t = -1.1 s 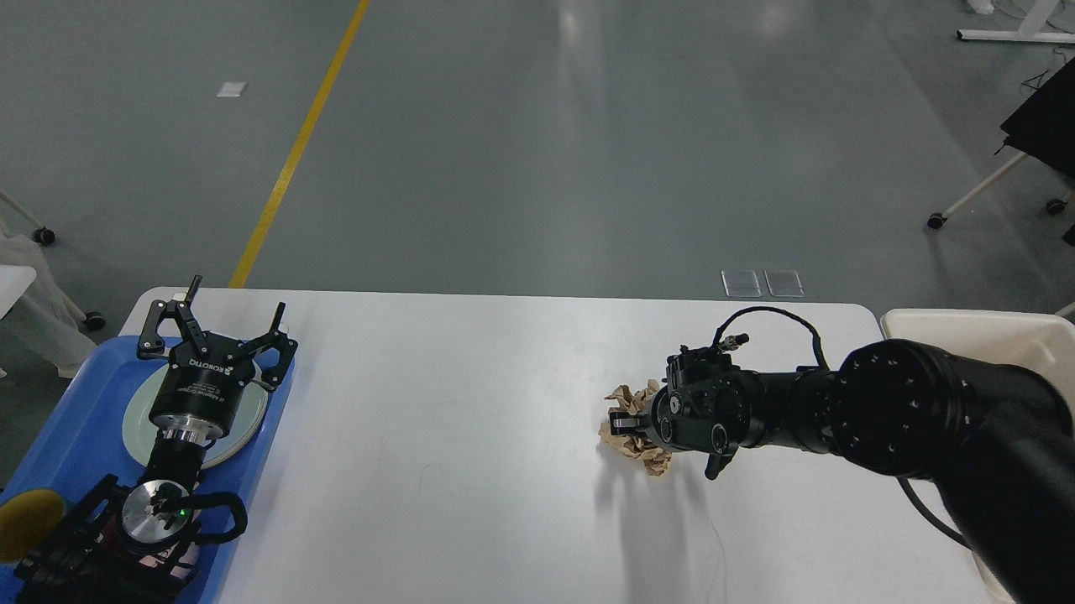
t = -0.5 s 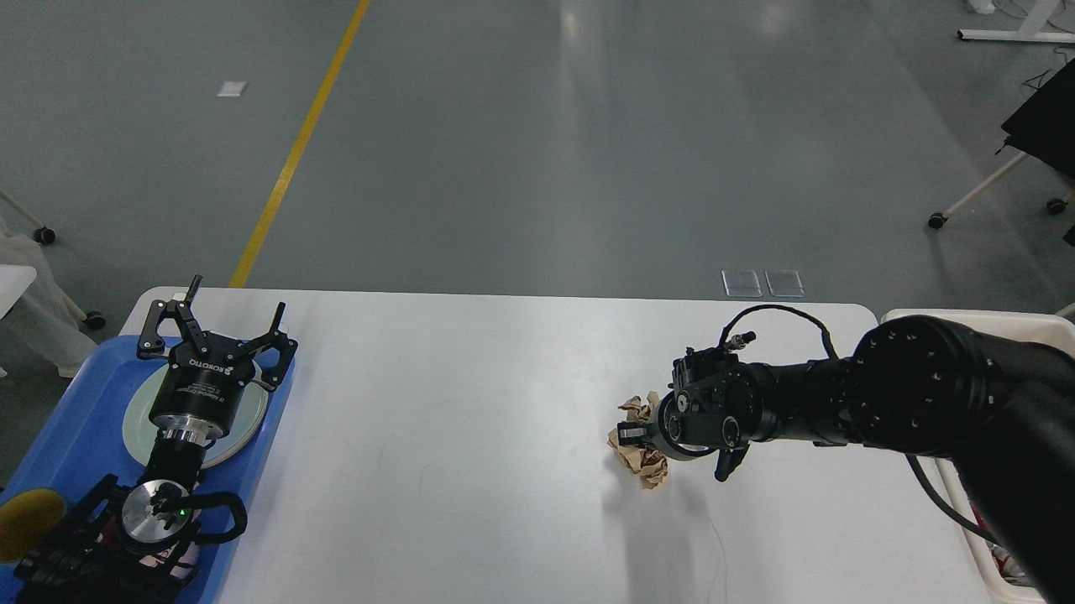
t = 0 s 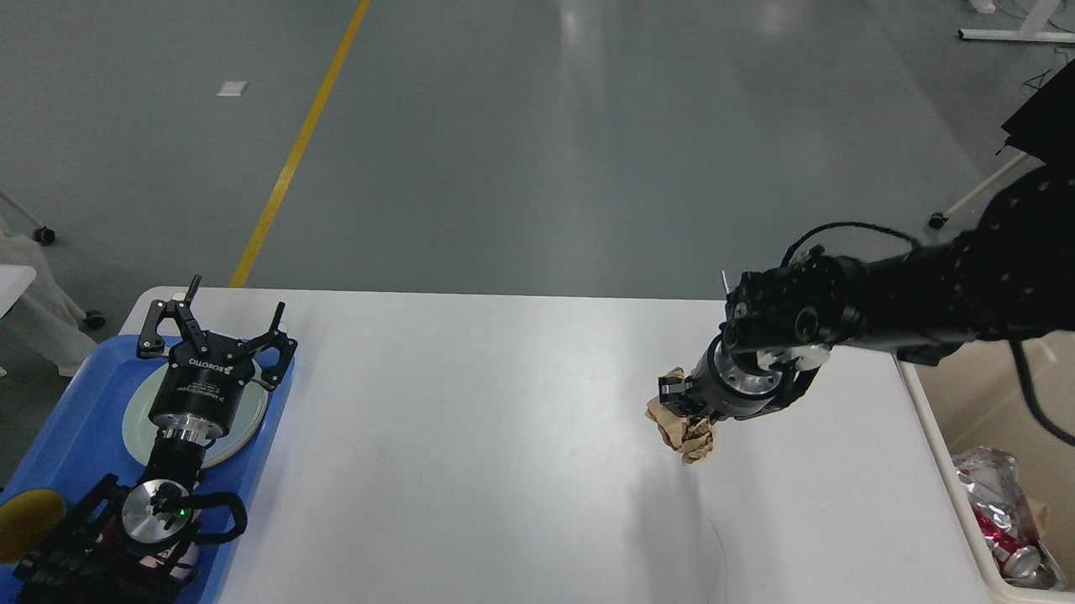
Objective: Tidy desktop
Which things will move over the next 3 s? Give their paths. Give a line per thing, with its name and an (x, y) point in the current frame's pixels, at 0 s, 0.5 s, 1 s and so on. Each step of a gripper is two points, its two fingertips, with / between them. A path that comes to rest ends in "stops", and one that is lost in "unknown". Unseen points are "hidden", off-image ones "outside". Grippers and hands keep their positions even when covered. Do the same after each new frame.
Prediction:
crumpled brown paper: (682, 416) (802, 373) (950, 396) (1048, 449) (1039, 502) (1011, 507) hidden
robot's right gripper: (704, 417)/(704, 417) (818, 382)/(818, 382) (960, 377)/(960, 377) outside (1029, 495)/outside (1020, 473)/outside outside/(1035, 386)

